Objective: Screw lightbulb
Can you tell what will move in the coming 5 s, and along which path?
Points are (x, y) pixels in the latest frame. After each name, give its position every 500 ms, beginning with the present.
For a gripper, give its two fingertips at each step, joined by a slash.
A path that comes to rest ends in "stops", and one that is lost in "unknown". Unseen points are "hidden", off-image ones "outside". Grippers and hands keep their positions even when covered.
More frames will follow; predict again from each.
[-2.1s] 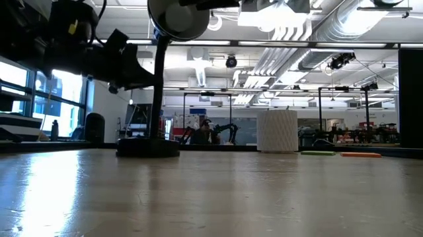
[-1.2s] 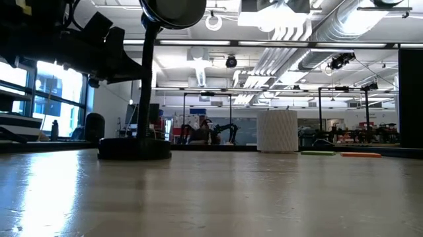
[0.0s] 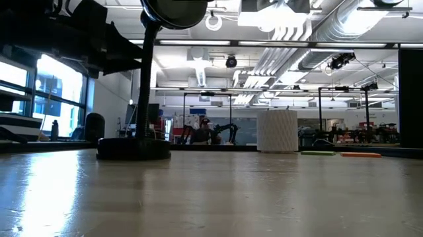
black gooseneck desk lamp: (152, 67) (154, 68) (156, 68) (156, 68) (156, 68) (158, 69) (160, 70) stops
robot's left gripper: (143, 64)/(148, 55) (138, 52)/(144, 44) (141, 53)/(146, 46) (140, 46)/(144, 38) (140, 40)/(144, 31) (144, 34)/(146, 26) (144, 34)/(146, 26) (144, 34)/(146, 26) (144, 36)/(146, 27) (144, 39)/(146, 30) (144, 41)/(146, 33)
robot's right gripper: (173, 8)/outside (165, 5)/outside (170, 1)/(198, 1) (173, 10)/(199, 7) (165, 12)/(191, 14) (166, 22)/(189, 18) (174, 28)/(180, 11) (176, 30)/(178, 8) (169, 22)/outside (185, 10)/(200, 9) outside/(205, 21)

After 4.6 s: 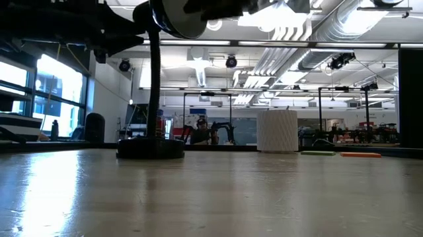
black gooseneck desk lamp: (162, 71) (162, 71) (163, 71) (169, 72) (174, 74) (175, 74) (175, 74) (175, 74) (176, 74) (180, 75) (184, 76)
white light bulb: (174, 11) (174, 11) (175, 12) (181, 14) (188, 17) (189, 18) (189, 18) (189, 18) (190, 18) (193, 20) (196, 22)
robot's left gripper: (144, 39)/(146, 30) (143, 42)/(146, 34) (136, 26)/(137, 19) (136, 22)/(137, 19) (145, 25)/(147, 23) (145, 28)/(146, 25) (145, 30)/(146, 28) (145, 31)/(146, 28) (145, 32)/(146, 29) (144, 33)/(146, 31) (144, 30)/(145, 27)
robot's right gripper: (185, 20)/(201, 25) outside/(200, 21) (180, 2)/(195, 26) (179, 7)/(190, 32) (182, 18)/(196, 30) (188, 29)/(196, 6) (190, 22)/(207, 17) (185, 18)/(201, 40) (185, 18)/(197, 37) (193, 35)/(204, 29) (199, 48)/(210, 41)

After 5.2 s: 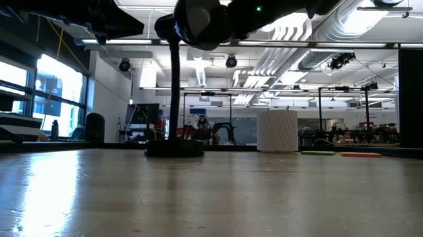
black gooseneck desk lamp: (184, 76) (184, 76) (185, 76) (186, 77) (187, 78) (187, 78) (187, 78) (190, 76) (195, 73) stops
white light bulb: (196, 22) (196, 22) (197, 24) (199, 25) (201, 26) (201, 26) (201, 26) (204, 23) (209, 17) stops
robot's left gripper: (144, 31)/(145, 27) (144, 31)/(145, 27) (144, 32)/(145, 27) (146, 36)/(148, 31) (152, 32)/(154, 26) (156, 62)/(157, 61) (171, 72)/(174, 71) (184, 69)/(187, 69) (197, 66)/(198, 65) (196, 68)/(197, 67) (195, 71)/(196, 70)
robot's right gripper: (196, 50)/(208, 46) (199, 27)/(214, 33) (194, 17)/(207, 28) (197, 29)/(209, 35) (202, 38)/(208, 22) (211, 21)/(220, 21) (227, 54)/(240, 64) (219, 41)/(229, 55) (218, 31)/(228, 45) (217, 31)/(225, 41) (232, 7)/(239, 18)

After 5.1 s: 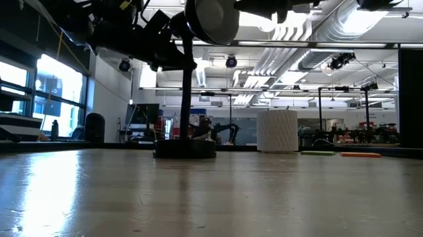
black gooseneck desk lamp: (196, 72) (196, 72) (196, 73) (196, 73) (196, 73) (196, 73) (196, 74) (196, 74) (188, 74) (186, 76) (179, 80)
white light bulb: (210, 16) (210, 16) (209, 17) (209, 18) (209, 18) (209, 18) (210, 20) (211, 21) (211, 28) (251, 45) (279, 84)
robot's left gripper: (194, 71)/(196, 70) (195, 71)/(196, 70) (195, 70)/(196, 70) (194, 70)/(196, 70) (194, 71)/(195, 71) (193, 72)/(194, 71) (193, 72)/(194, 72) (192, 74)/(193, 73) (183, 77)/(185, 76) (182, 78)/(184, 78) (175, 82)/(178, 82)
robot's right gripper: (227, 2)/(234, 15) (202, 20)/(219, 31) (202, 24)/(215, 21) (209, 36)/(209, 14) (206, 31)/(213, 7) (205, 32)/(225, 41) (198, 21)/(216, 34) (204, 37)/(212, 24) (212, 47)/(215, 29) (252, 57)/(255, 49) (279, 96)/(283, 92)

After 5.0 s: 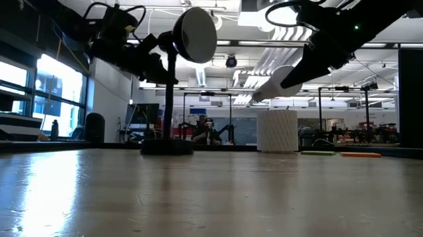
white light bulb: (279, 84) (291, 70) (304, 57) (301, 68) (295, 84) (302, 108) (311, 134) (304, 144) (298, 145) (293, 144) (291, 144)
robot's left gripper: (175, 82)/(178, 82) (158, 89)/(161, 87) (141, 92)/(144, 89) (137, 89)/(139, 84) (151, 90)/(155, 85) (164, 73)/(168, 68) (167, 61)/(173, 53) (150, 40)/(153, 26) (115, 6)/outside (109, 19)/(108, 15) (105, 26)/(105, 26)
robot's right gripper: (279, 96)/(283, 92) (288, 99)/(288, 95) (305, 66)/(304, 68) (313, 82)/(303, 95) (312, 83)/(293, 100) (314, 145)/(300, 149) (329, 169)/(318, 169) (339, 155)/(323, 159) (365, 90)/(342, 107) (366, 63)/(336, 91) (337, 77)/(335, 79)

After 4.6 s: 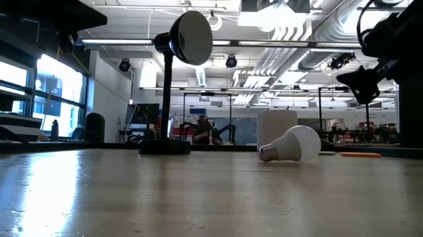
robot's left gripper: (108, 21)/(108, 20) (102, 24)/(102, 24) (110, 52)/(110, 52) (113, 61)/(113, 61) (114, 64)/(114, 64) (114, 64)/(114, 64) (111, 56)/(111, 56) stops
robot's right gripper: (362, 66)/(336, 90) (336, 78)/(335, 78) (339, 71)/(339, 72) (335, 66)/(335, 66) (325, 76)/(325, 76) (326, 81)/(326, 81) (340, 62)/(340, 62) (342, 58)/(342, 58) stops

